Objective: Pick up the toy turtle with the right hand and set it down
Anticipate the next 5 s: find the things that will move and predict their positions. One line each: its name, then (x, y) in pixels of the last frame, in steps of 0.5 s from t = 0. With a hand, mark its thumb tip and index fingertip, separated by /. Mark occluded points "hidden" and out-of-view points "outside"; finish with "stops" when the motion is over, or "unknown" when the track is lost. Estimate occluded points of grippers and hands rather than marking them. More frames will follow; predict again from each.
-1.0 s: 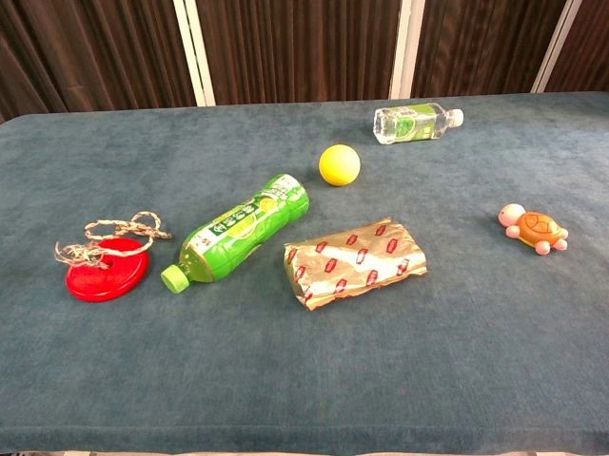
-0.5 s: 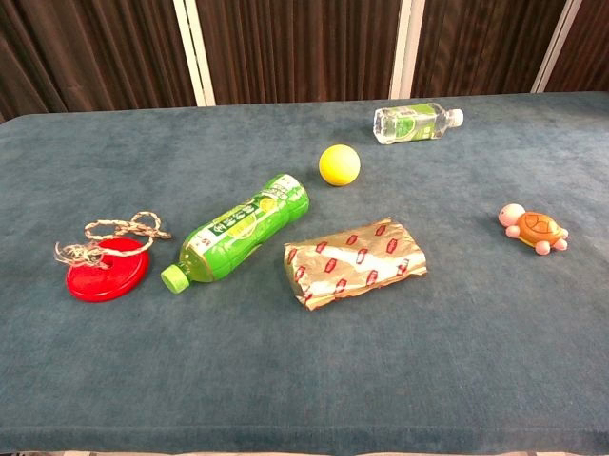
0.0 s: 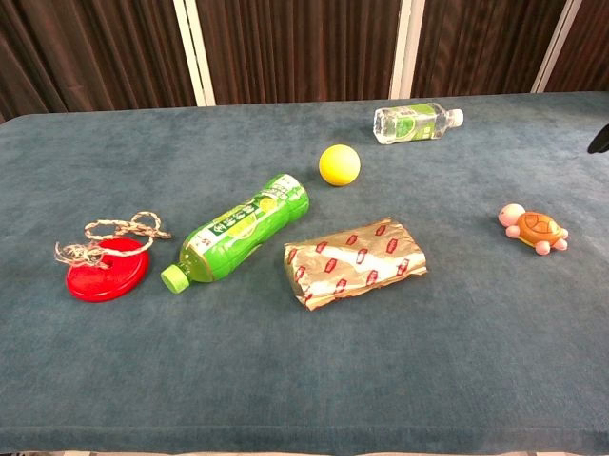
toy turtle with orange shell: (534, 228) (534, 228) (532, 227) (555, 232) (561, 221) (566, 230) (569, 242) (569, 244) (567, 242) (564, 239) (557, 218)
right robot hand: (607, 215)/(590, 150) (559, 243)/(534, 187) (538, 251)/(526, 208) (538, 250)/(576, 220) (541, 240)/(585, 211) (552, 248)/(588, 212) (588, 250)/(568, 179) (599, 263)/(568, 187) (581, 270)/(559, 210) (569, 262)/(562, 222) (566, 240)/(560, 204)

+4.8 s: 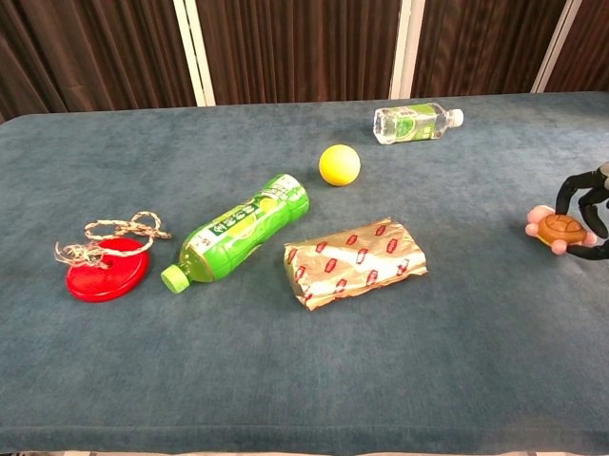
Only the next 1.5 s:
toy turtle with orange shell: (559, 229) (556, 202) (544, 240) (540, 256)
right robot hand: (567, 249)/(560, 215) (565, 226)/(559, 189) (580, 263)/(572, 219) (607, 228)/(605, 156)

